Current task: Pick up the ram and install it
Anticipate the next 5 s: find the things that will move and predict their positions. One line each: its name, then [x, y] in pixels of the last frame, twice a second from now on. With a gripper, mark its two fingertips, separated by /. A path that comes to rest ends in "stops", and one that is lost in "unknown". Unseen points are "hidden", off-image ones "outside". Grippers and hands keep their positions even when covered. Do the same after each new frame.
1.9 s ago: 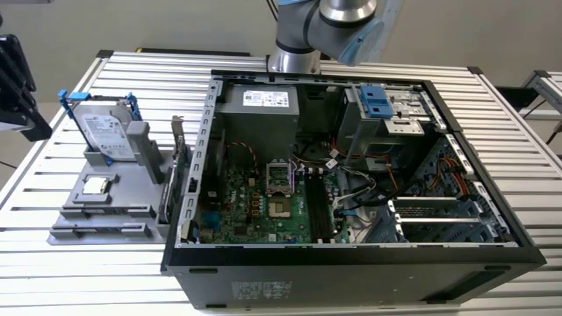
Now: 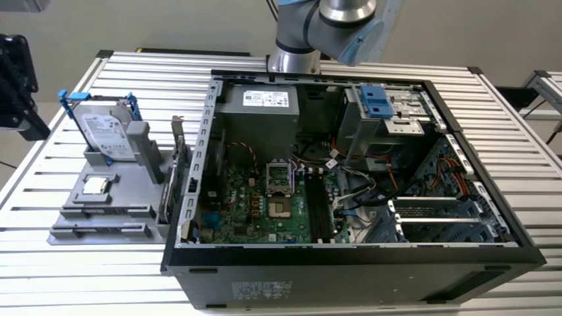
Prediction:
gripper: [40, 137]/[40, 137] [39, 137]/[39, 137] [39, 137]/[39, 137] [38, 137]/[38, 137] [38, 137]/[38, 137] [38, 137]/[38, 137] [38, 137]/[38, 137] [38, 137]/[38, 137] [13, 157]/[49, 108] stops

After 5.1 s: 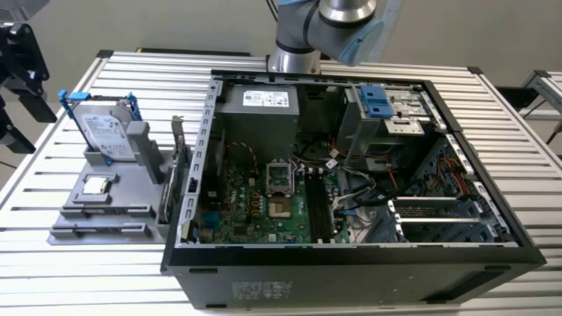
gripper: [9, 159]/[50, 104] [9, 160]/[50, 104] [10, 160]/[50, 104] [12, 161]/[49, 105] [14, 162]/[50, 107] [17, 165]/[51, 109] [19, 166]/[52, 111] [19, 166]/[52, 111] [20, 168]/[53, 112] [22, 169]/[54, 114] [24, 171]/[56, 116]

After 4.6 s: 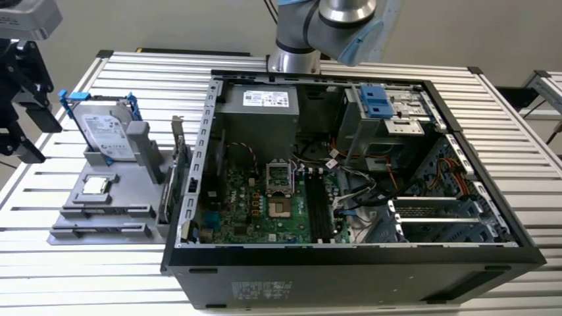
gripper: [22, 170]/[54, 114] [24, 172]/[56, 117] [26, 174]/[57, 119] [28, 176]/[59, 121] [31, 178]/[61, 123] [33, 181]/[62, 126] [35, 183]/[64, 128] [37, 185]/[66, 131] [39, 187]/[67, 133] [41, 189]/[69, 135] [43, 191]/[70, 137]

